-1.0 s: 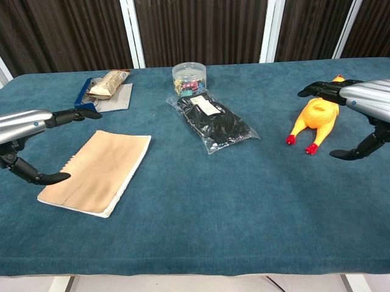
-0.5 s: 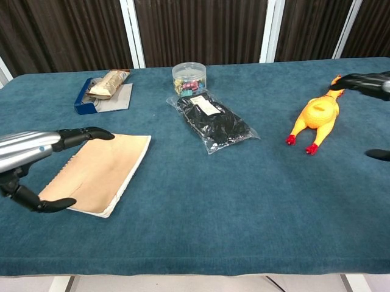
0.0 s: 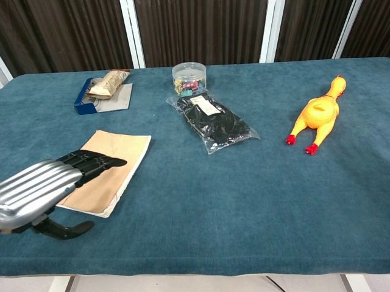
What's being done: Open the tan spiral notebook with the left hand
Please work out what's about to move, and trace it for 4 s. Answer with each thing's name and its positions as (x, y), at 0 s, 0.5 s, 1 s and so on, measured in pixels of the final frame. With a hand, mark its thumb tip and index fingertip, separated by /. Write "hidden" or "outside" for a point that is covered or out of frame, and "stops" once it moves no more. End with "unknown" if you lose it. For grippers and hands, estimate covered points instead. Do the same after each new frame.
tan spiral notebook: (97, 172) (97, 172) (96, 166) (95, 163) (94, 161) (89, 156) (67, 138) (56, 137) (52, 140)
left robot hand: (94, 224)/(127, 162) (113, 216)/(138, 156) (110, 209)/(133, 154) (102, 194)/(120, 147) (88, 188)/(106, 143) (77, 146)/(79, 122) (39, 125)/(28, 105) (20, 134)/(9, 114) outside

